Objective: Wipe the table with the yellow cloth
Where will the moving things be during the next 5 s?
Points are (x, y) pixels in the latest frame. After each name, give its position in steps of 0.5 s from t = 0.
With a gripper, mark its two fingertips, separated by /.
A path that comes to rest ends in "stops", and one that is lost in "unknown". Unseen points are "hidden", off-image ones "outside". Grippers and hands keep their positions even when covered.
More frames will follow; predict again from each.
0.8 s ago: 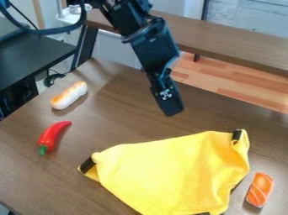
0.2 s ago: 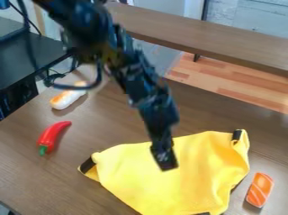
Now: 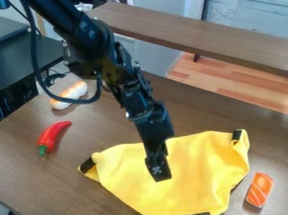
yellow cloth: (172, 171) (172, 171) (170, 166) (167, 153) (163, 140) (161, 135) (164, 161) (167, 187) (176, 184) (181, 169) (169, 145)
salmon sushi toy: (260, 190) (260, 190) (260, 190) (260, 190) (260, 190) (260, 190) (261, 192) (262, 194) (266, 197) (270, 200) (270, 200)
black robot gripper: (163, 180)/(165, 174) (163, 189)/(165, 184) (162, 187)/(163, 184) (160, 170)/(161, 167) (157, 153)/(159, 150) (155, 145)/(156, 142) (152, 177)/(155, 173) (149, 209)/(153, 205) (159, 198)/(162, 194) (167, 175)/(169, 171) (160, 150)/(162, 147)

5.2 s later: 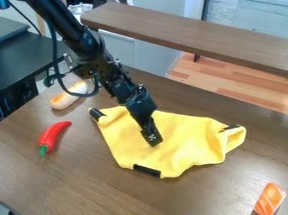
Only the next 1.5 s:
yellow cloth: (164, 140) (157, 152) (145, 180) (141, 185)
black robot gripper: (157, 145)/(159, 141) (151, 159)/(152, 155) (143, 190)/(145, 186) (139, 202)/(142, 197)

